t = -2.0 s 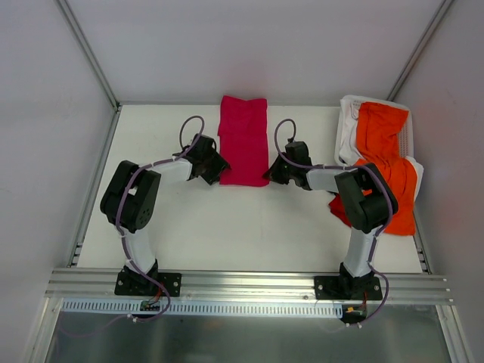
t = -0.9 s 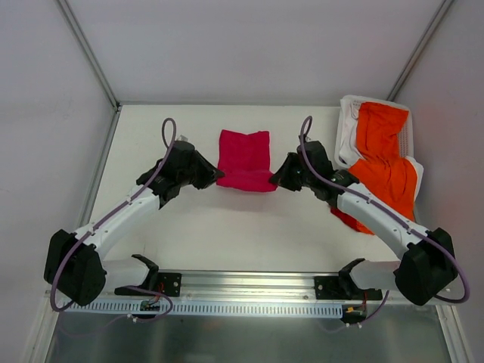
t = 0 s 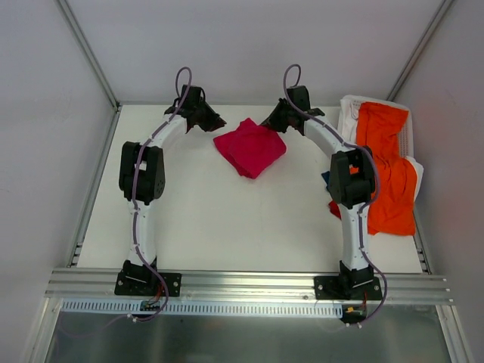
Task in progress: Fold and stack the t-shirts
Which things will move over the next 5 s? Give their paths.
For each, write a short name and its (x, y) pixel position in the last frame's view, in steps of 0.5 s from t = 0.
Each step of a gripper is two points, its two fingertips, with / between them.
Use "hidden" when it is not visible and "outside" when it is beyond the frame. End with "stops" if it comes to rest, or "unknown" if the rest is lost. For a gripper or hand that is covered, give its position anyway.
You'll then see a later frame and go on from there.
crimson t-shirt: (251, 148) (247, 134) (252, 137) (253, 137) (253, 137) (253, 137) (253, 137) (253, 138) stops
robot's left gripper: (224, 124)/(226, 123) (228, 126)/(230, 124) (231, 126)/(235, 121) (240, 132)/(248, 121) (236, 136)/(245, 127) (224, 131)/(233, 122) (229, 132)/(238, 124) (238, 139)/(246, 131) (242, 139)/(243, 138) (246, 140)/(246, 139) (246, 139)/(246, 139)
robot's right gripper: (263, 125)/(263, 125) (250, 103)/(255, 118) (274, 87)/(279, 99) (281, 106)/(287, 117) (283, 110)/(289, 121) (282, 110)/(287, 121) (281, 112)/(285, 124) (280, 114)/(284, 126) (280, 117)/(282, 129) stops

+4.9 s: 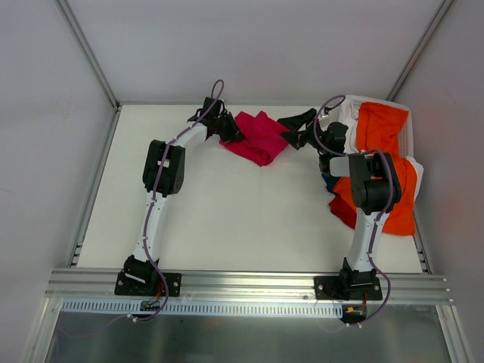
crimson t-shirt: (257, 138) (255, 137) (251, 137) (237, 137) (226, 137) (224, 138) (224, 138) (224, 138) (224, 138) (220, 137) (220, 137)
robot's left gripper: (246, 139)/(247, 139) (245, 131)/(245, 131) (237, 121)/(238, 121) (214, 118)/(215, 118) (188, 144)/(197, 136) (169, 146)/(181, 132) (178, 140)/(190, 126) (177, 141)/(190, 127) (177, 142)/(190, 129) (175, 137)/(190, 124) (176, 145)/(190, 133)
robot's right gripper: (279, 120)/(281, 132) (278, 122)/(280, 134) (278, 126)/(279, 139) (276, 130)/(278, 142) (276, 133)/(278, 146) (276, 138)/(278, 151) (253, 88)/(254, 93) (215, 138)/(216, 140) (227, 148)/(227, 149) (222, 132)/(225, 144) (260, 125)/(261, 134)

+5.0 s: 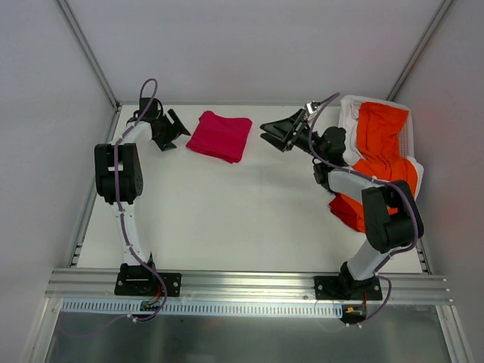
crimson t-shirt: (219, 137) (224, 136) (226, 135) (205, 129) (158, 121) (150, 123) stops
robot's left gripper: (176, 145)/(190, 133) (195, 151)/(207, 140) (204, 148)/(205, 147) (185, 132)/(186, 131) (134, 134)/(135, 133) (118, 143)/(132, 125) (130, 134)/(142, 113) (224, 130)/(247, 128) (224, 161)/(247, 165) (218, 159)/(243, 163) (175, 141)/(204, 135)
robot's right gripper: (260, 125)/(261, 134) (270, 128)/(271, 137) (275, 133)/(276, 143) (276, 136)/(277, 146) (276, 138)/(275, 149) (274, 142)/(273, 154) (275, 143)/(274, 153) (311, 130)/(335, 139) (334, 180)/(357, 191) (305, 164)/(330, 170) (266, 160)/(293, 155)

